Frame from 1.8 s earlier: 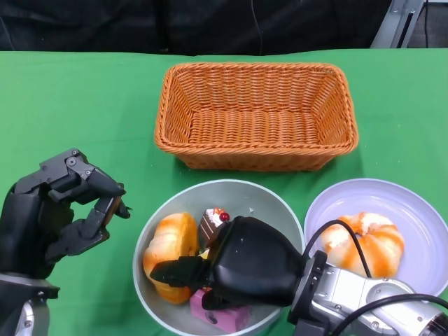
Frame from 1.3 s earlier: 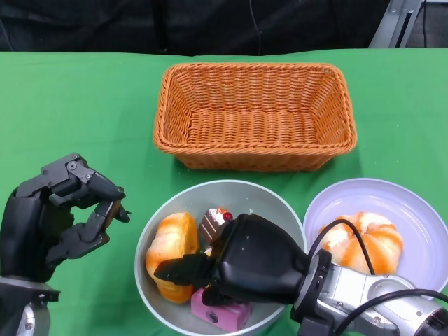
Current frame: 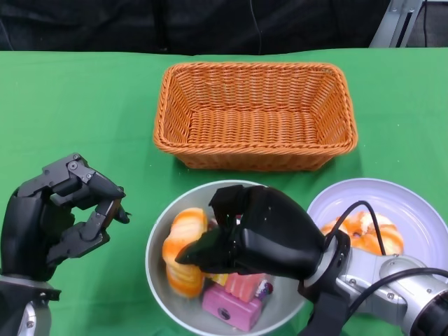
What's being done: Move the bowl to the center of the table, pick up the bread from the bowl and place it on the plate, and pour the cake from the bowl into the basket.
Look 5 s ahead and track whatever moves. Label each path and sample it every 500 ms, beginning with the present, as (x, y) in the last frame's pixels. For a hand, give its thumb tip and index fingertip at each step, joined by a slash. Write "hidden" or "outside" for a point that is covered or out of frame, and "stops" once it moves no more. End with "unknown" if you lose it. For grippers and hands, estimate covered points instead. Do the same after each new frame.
grey-green bowl: (231, 260) (232, 260) (232, 260) (232, 260) (232, 260) (230, 259) (225, 255) (223, 254) (224, 255) stops
yellow and pink cake: (238, 280) (239, 280) (239, 280) (239, 280) (239, 280) (237, 277) (235, 274) (233, 272) (234, 273) (235, 275) (236, 276)
left robot hand: (119, 199)/(125, 195) (118, 201)/(124, 196) (117, 199)/(122, 195) (116, 197)/(121, 193) (114, 196)/(119, 192) (114, 196)/(119, 192) stops
right robot hand: (201, 267)/(176, 260) (202, 259)/(183, 255) (207, 266)/(175, 245) (213, 272)/(167, 234) (215, 275)/(164, 231) (213, 281)/(158, 233) (215, 282)/(154, 232) (213, 282)/(152, 231) (211, 283)/(152, 233) (208, 285)/(151, 237) (206, 283)/(152, 240)

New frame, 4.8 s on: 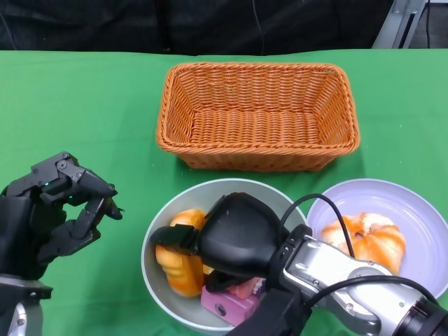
golden croissant bread: (181, 252) (182, 252) (183, 253) (185, 251) (192, 245) (199, 238) (208, 223) (219, 195) (246, 169) (312, 158) (368, 169)
left robot hand: (111, 195)/(117, 192) (110, 196)/(117, 193) (110, 197)/(117, 194) (109, 197)/(116, 194) (107, 194)/(114, 190) (104, 190)/(112, 187) (102, 186)/(111, 183) (102, 182)/(111, 178) stops
right robot hand: (206, 286)/(151, 239) (204, 278)/(153, 240) (202, 271)/(154, 240) (202, 263)/(158, 239) (212, 251)/(169, 227) (222, 240)/(181, 216) (232, 224)/(194, 197) (244, 201)/(209, 166) (272, 182)/(243, 140) (338, 176)/(323, 125) (392, 196)/(383, 142)

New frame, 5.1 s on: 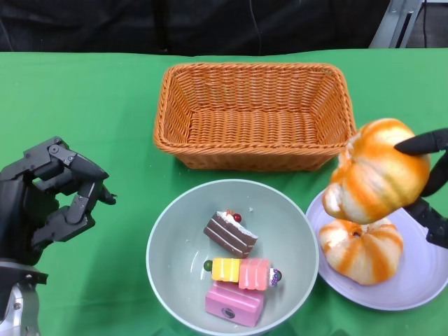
golden croissant bread: (378, 171) (382, 200) (386, 224) (390, 226) (392, 214) (391, 200) (386, 198) (381, 199) (376, 202) (371, 217) (366, 217)
left robot hand: (99, 181)/(109, 176) (99, 181)/(109, 178) (98, 183)/(109, 179) (98, 186)/(108, 183) (98, 190)/(108, 186) stops
right robot hand: (402, 201)/(394, 147) (405, 224)/(396, 169) (408, 242)/(398, 187) (412, 240)/(402, 188) (412, 230)/(407, 178) (409, 221)/(410, 170) (402, 221)/(408, 172) (394, 222)/(405, 177) (388, 225)/(400, 182) (387, 240)/(393, 198) (392, 241)/(391, 201)

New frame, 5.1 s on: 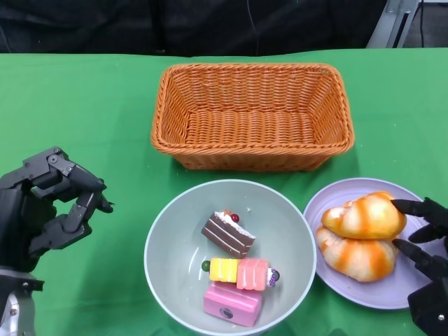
left robot hand: (97, 191)/(106, 188) (97, 192)/(107, 188) (96, 190)/(106, 187) (97, 192)/(107, 188) (98, 193)/(107, 189) (100, 194)/(108, 190) (100, 195)/(107, 190) (102, 197)/(109, 192) (108, 203)/(114, 200) (125, 207)/(127, 198) (126, 233)/(140, 202)
right robot hand: (393, 241)/(391, 202) (389, 243)/(389, 199) (389, 242)/(393, 206) (390, 237)/(398, 201) (386, 235)/(392, 195) (383, 235)/(395, 185) (399, 211)/(406, 164) (412, 183)/(404, 167) (389, 194)/(387, 188) (374, 201)/(373, 195) (369, 201)/(370, 196)

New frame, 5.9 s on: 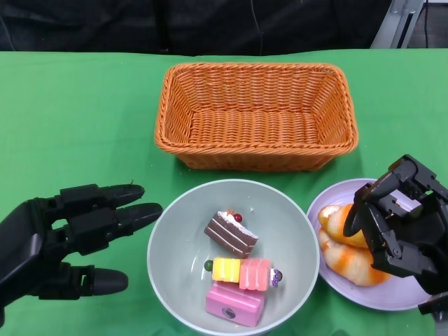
left robot hand: (127, 281)/(162, 209) (147, 297)/(189, 248) (148, 307)/(195, 275) (150, 313)/(200, 288) (156, 317)/(211, 288) (159, 320)/(215, 291) (160, 319)/(213, 292) (166, 315)/(214, 287) (170, 316)/(212, 295) (172, 324)/(204, 312) (176, 323)/(197, 316)
right robot hand: (360, 201)/(363, 197) (362, 199)/(366, 195) (357, 200)/(360, 196) (352, 201)/(355, 197) (350, 203)/(354, 199) (349, 205)/(352, 201) (349, 208)/(352, 203) (346, 211)/(349, 207) stops

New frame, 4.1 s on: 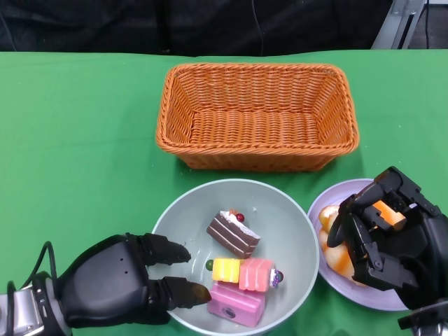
grey-green bowl: (233, 258) (229, 256) (232, 257) (235, 253) (237, 241) (237, 225) (233, 180) (244, 164) (263, 149) (279, 133) (288, 123)
chocolate cake slice: (234, 233) (227, 230) (228, 232) (231, 230) (236, 218) (239, 203) (235, 159) (245, 145) (262, 136) (275, 124) (282, 116)
yellow and pink cake: (244, 273) (242, 269) (244, 270) (246, 266) (251, 254) (253, 239) (253, 193) (264, 177) (281, 163) (295, 144) (302, 132)
pink-purple cake block: (236, 304) (237, 301) (238, 302) (240, 297) (245, 286) (249, 273) (252, 230) (262, 216) (276, 199) (290, 178) (298, 165)
left robot hand: (170, 317)/(211, 297) (173, 326)/(202, 316) (176, 323)/(196, 317) (178, 317)/(192, 311) (181, 307)/(191, 302) (182, 298)/(190, 291) (185, 264)/(193, 253) (192, 247)/(198, 234) (209, 226)/(216, 207) (227, 206)/(233, 181) (237, 194)/(244, 166)
right robot hand: (345, 212)/(348, 208) (344, 213)/(346, 209) (344, 213)/(346, 209) (344, 213)/(346, 209) (343, 214)/(346, 209) (341, 213)/(344, 209) (339, 206)/(341, 202) (337, 205)/(338, 200) (335, 206)/(336, 202) (333, 209)/(334, 204) (331, 210)/(333, 205)

